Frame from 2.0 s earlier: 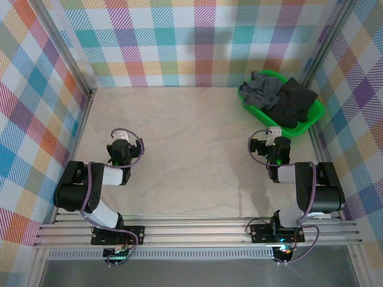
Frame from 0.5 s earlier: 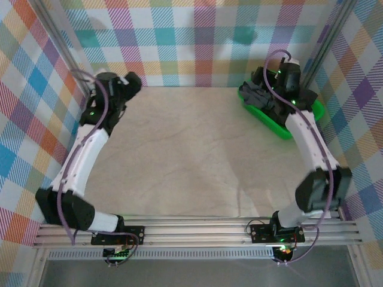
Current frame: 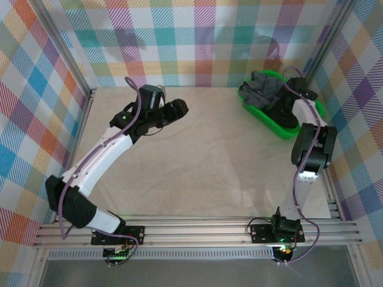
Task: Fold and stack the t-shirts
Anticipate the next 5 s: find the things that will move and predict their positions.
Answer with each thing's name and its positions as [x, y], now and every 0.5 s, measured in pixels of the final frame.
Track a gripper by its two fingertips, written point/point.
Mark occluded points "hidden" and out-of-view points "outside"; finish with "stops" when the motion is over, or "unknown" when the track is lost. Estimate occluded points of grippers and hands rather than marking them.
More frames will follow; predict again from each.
dark charcoal t-shirt: [291, 103] [288, 105] [259, 81] [226, 135] [219, 145] [219, 145] [212, 145] [197, 144] [188, 147] [180, 148] [179, 148]
blue-gray t-shirt: [261, 91] [260, 91] [257, 92] [258, 95] [258, 95] stops
robot's left gripper: [171, 115]/[184, 108] [162, 122]/[174, 116] [154, 128]/[169, 119] [114, 130]/[131, 118] [151, 155]/[167, 148] [181, 141]/[194, 138] [183, 138]/[184, 138] [155, 112]/[156, 112] [140, 123]/[141, 122] [126, 157]/[127, 157] [126, 161]/[127, 161]
robot's right gripper: [279, 106]/[287, 112] [286, 96]/[286, 96] [257, 44]/[257, 44] [164, 147]/[171, 143] [231, 127]/[243, 130] [245, 140]/[256, 144] [240, 144]/[240, 144] [209, 156]/[210, 156] [229, 142]/[237, 144] [219, 142]/[229, 144] [213, 146]/[221, 147]

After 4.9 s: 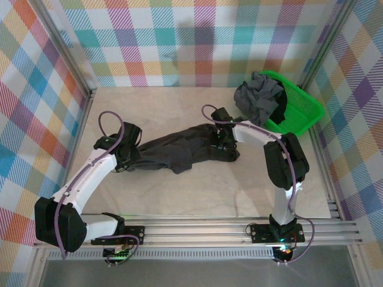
dark charcoal t-shirt: [180, 148] [176, 147] [179, 131] [187, 150] [193, 167] [192, 166] stops
robot's left gripper: [126, 161]/[127, 160] [128, 131]/[128, 130] [114, 90]/[115, 90] [110, 154]/[120, 145] [159, 171]/[171, 166] [193, 181]/[203, 183] [193, 182]/[195, 182] [185, 176]/[190, 177] [185, 179]/[193, 180] [179, 178]/[186, 178] [178, 178]/[186, 178]
robot's right gripper: [211, 146]/[223, 148] [227, 120]/[227, 120] [258, 90]/[258, 90] [250, 131]/[251, 131] [249, 140]/[258, 145] [248, 163]/[257, 168] [249, 164]/[259, 170] [246, 168]/[255, 172] stops

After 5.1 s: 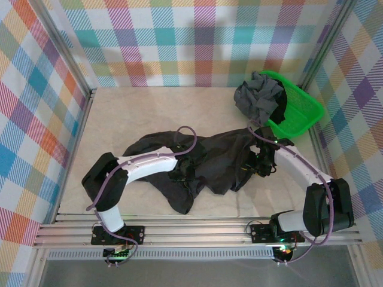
dark charcoal t-shirt: [190, 164] [190, 164] [190, 163] [190, 163] [189, 162] [187, 159] [187, 157] [189, 151] stops
robot's left gripper: [178, 178]/[186, 178] [183, 179]/[183, 179] [172, 170]/[173, 170] [138, 158]/[138, 158] [122, 154]/[123, 154] [109, 140]/[109, 140] [110, 139]/[111, 139] [110, 135]/[110, 135] [114, 131]/[114, 131] stops
robot's right gripper: [244, 168]/[254, 172] [244, 168]/[254, 172] [233, 171]/[241, 173] [245, 147]/[245, 147] [235, 169]/[246, 172] [236, 175]/[245, 177] [246, 171]/[246, 171] [263, 158]/[263, 158] [239, 165]/[249, 170] [237, 169]/[238, 170] [250, 164]/[251, 164]

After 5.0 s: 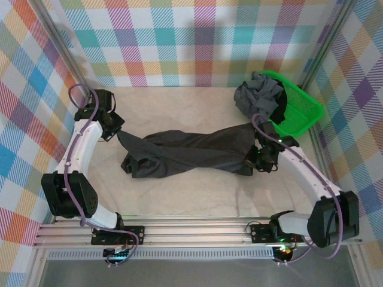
dark charcoal t-shirt: [189, 151] [191, 152] [192, 153] [193, 154] [193, 154] [187, 149] [181, 111] [159, 112] [162, 110] [155, 83] [167, 121]
robot's left gripper: [114, 130]/[114, 129] [116, 129]/[117, 129] [117, 130]/[118, 129] [118, 130]/[118, 130] [118, 131]/[118, 131] [117, 115]/[117, 115] [79, 71]/[79, 70] [36, 42]/[36, 41] [90, 59]/[90, 58] [45, 35]/[45, 34] [132, 172]/[134, 158]
robot's right gripper: [251, 164]/[251, 164] [259, 172]/[259, 172] [257, 166]/[265, 172] [252, 185]/[255, 194] [249, 184]/[250, 190] [254, 126]/[254, 126] [266, 65]/[266, 65] [264, 42]/[264, 42] [211, 51]/[211, 51] [240, 35]/[240, 35] [242, 126]/[248, 133]

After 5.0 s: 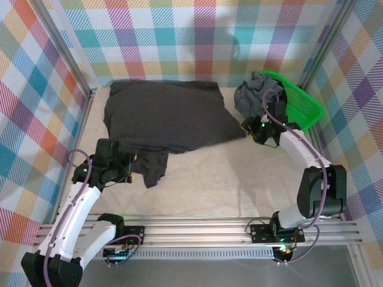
dark charcoal t-shirt: [167, 121] [167, 123] [167, 123] [161, 133] [180, 135] [180, 135] [178, 135] [172, 138] stops
robot's left gripper: [132, 172]/[134, 158] [125, 153]/[126, 149] [123, 157]/[123, 155] [100, 159]/[102, 154] [118, 153]/[122, 148] [141, 195]/[147, 189] [142, 188]/[143, 187] [117, 191]/[123, 183] [125, 208]/[132, 200] [132, 198]/[133, 198] [128, 202]/[129, 202]
robot's right gripper: [242, 125]/[248, 132] [221, 127]/[226, 129] [219, 131]/[224, 133] [213, 146]/[219, 147] [234, 144]/[242, 147] [241, 154]/[248, 158] [242, 155]/[249, 159] [243, 161]/[250, 165] [242, 165]/[250, 170] [246, 165]/[250, 168] [248, 165]/[248, 165]

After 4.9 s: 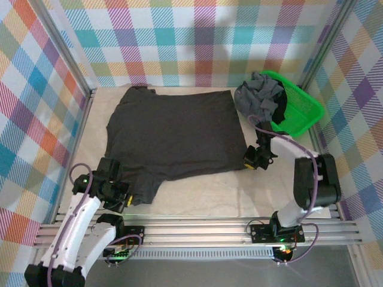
dark charcoal t-shirt: [172, 139] [175, 142] [175, 135] [175, 132] [175, 132] [175, 132] [175, 132] [175, 131] [174, 130] [176, 138] [178, 150]
robot's left gripper: [129, 201]/[129, 201] [129, 180]/[129, 179] [128, 134]/[128, 134] [125, 129]/[125, 128] [124, 124]/[125, 124] [112, 148]/[118, 138] [105, 175]/[109, 164] [106, 165]/[106, 163] [100, 162]/[100, 161] [103, 173]/[103, 172] [99, 183]/[99, 182]
robot's right gripper: [247, 165]/[247, 165] [246, 169]/[246, 169] [239, 138]/[239, 138] [238, 133]/[239, 133] [239, 133]/[239, 133] [238, 135]/[246, 139] [238, 149]/[247, 155] [243, 152]/[246, 154] [244, 150]/[245, 150] [248, 156]/[248, 156] [254, 177]/[254, 177]

